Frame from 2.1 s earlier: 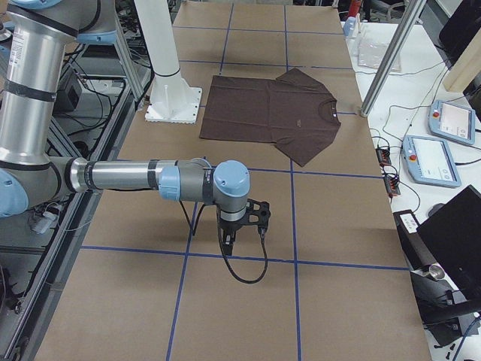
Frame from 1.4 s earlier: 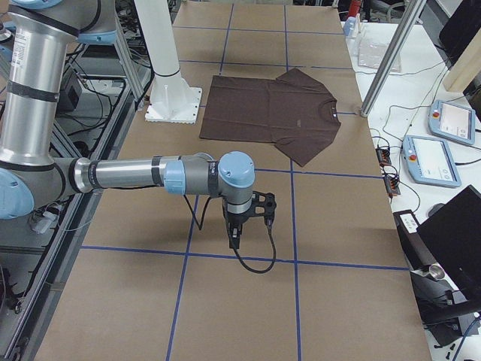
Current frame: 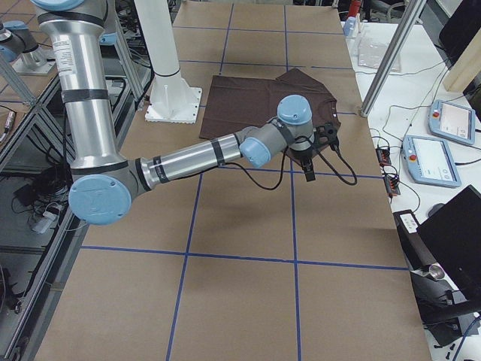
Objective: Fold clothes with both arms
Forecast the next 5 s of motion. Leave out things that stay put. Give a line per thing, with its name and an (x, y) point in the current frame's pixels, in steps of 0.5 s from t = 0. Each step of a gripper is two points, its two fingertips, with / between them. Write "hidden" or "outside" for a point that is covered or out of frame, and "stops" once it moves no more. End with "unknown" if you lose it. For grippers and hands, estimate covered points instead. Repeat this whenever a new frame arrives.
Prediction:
robot's right gripper: (304, 157)/(310, 179) (314, 137)/(315, 154) (306, 149)/(306, 161) (303, 154)/(302, 165) (302, 157)/(302, 167) (302, 157)/(302, 168) (302, 158)/(302, 168) (303, 159)/(303, 168) (304, 160)/(304, 165) (306, 153)/(306, 154) (305, 126)/(305, 126)

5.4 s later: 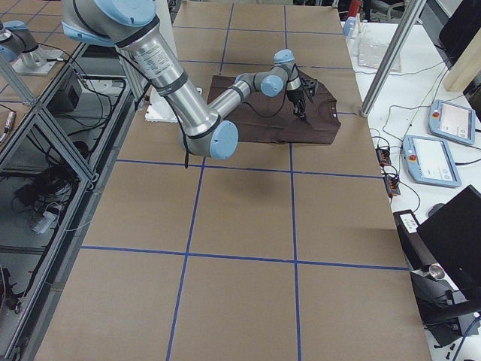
robot's left gripper: outside outside (298, 5)/(290, 11) (297, 37)/(294, 42) (301, 54)/(301, 56) (299, 63)/(299, 66) (297, 67)/(297, 70) stops
robot's right gripper: (304, 119)/(304, 120) (307, 111)/(305, 120) (314, 105)/(313, 118) (313, 116)/(317, 131) (312, 121)/(316, 136) (311, 121)/(316, 137) (311, 122)/(315, 137) (310, 124)/(315, 139) stops

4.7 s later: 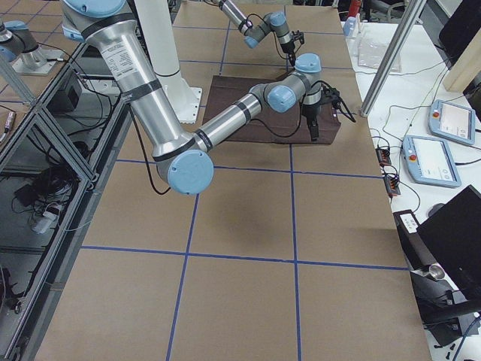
robot's left gripper: (296, 68)/(296, 70) (296, 69)/(296, 69) (298, 69)/(298, 70) (301, 74)/(301, 74) (301, 80)/(301, 80) (300, 81)/(300, 82) (291, 70)/(290, 78) (269, 69)/(267, 76) (244, 70)/(242, 76) (223, 75)/(222, 79) (219, 74)/(219, 78)
robot's right gripper: (309, 125)/(314, 141) (309, 126)/(313, 142) (309, 126)/(313, 142) (309, 126)/(313, 142) (309, 126)/(313, 142) (309, 126)/(313, 141) (299, 121)/(301, 137) (266, 112)/(264, 128) (228, 113)/(224, 128) (212, 116)/(208, 130) (211, 114)/(206, 129)

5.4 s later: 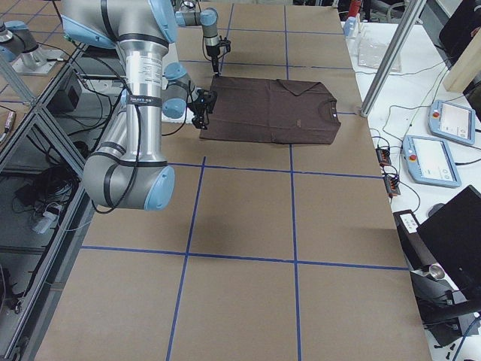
robot's right gripper: (211, 114)/(206, 129) (211, 114)/(206, 129) (211, 113)/(206, 128) (211, 113)/(206, 127) (210, 113)/(206, 127) (205, 120)/(199, 131) (202, 128)/(197, 137) (202, 129)/(198, 138) (204, 130)/(200, 139) (204, 131)/(201, 139) (205, 132)/(204, 136)

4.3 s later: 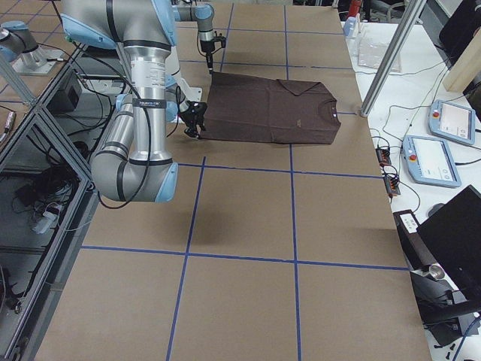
dark brown T-shirt: (269, 111) (269, 110) (269, 110) (267, 109) (257, 105) (249, 102) (254, 103) (260, 105) (265, 106) stops
robot's left gripper: (211, 74)/(211, 74) (211, 74)/(211, 74) (211, 74)/(211, 74) (211, 73)/(211, 74) (209, 67)/(209, 67) (199, 39)/(199, 39) (208, 35)/(208, 35) (241, 43)/(241, 43) (269, 49)/(269, 49) (283, 63)/(283, 63) (288, 74)/(288, 74)
robot's right gripper: (204, 131)/(200, 139) (205, 131)/(202, 138) (205, 134)/(205, 134) (206, 133)/(206, 133) (202, 118)/(202, 118) (189, 102)/(189, 102) (200, 101)/(200, 101) (228, 97)/(228, 97) (256, 106)/(256, 106) (276, 120)/(276, 120) (283, 137)/(283, 137)

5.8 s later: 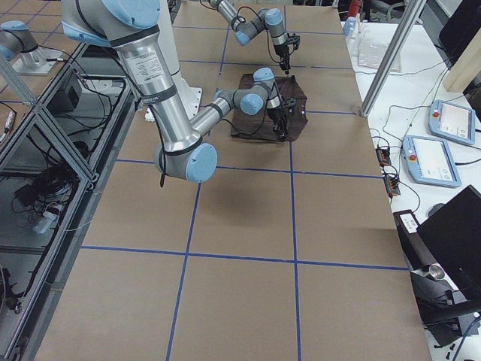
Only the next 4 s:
dark brown T-shirt: (268, 108) (268, 108) (268, 108) (268, 108) (268, 108) (275, 104) (286, 98) (297, 91) (305, 88)
robot's left gripper: (288, 70)/(287, 74) (273, 62)/(269, 71) (258, 67)/(255, 73) (250, 72)/(248, 76) (246, 76)/(245, 78) (247, 76)/(247, 76) (269, 63)/(269, 63) (309, 58)/(309, 59) (327, 57)/(327, 57)
robot's right gripper: (286, 134)/(284, 139) (285, 122)/(282, 135) stops

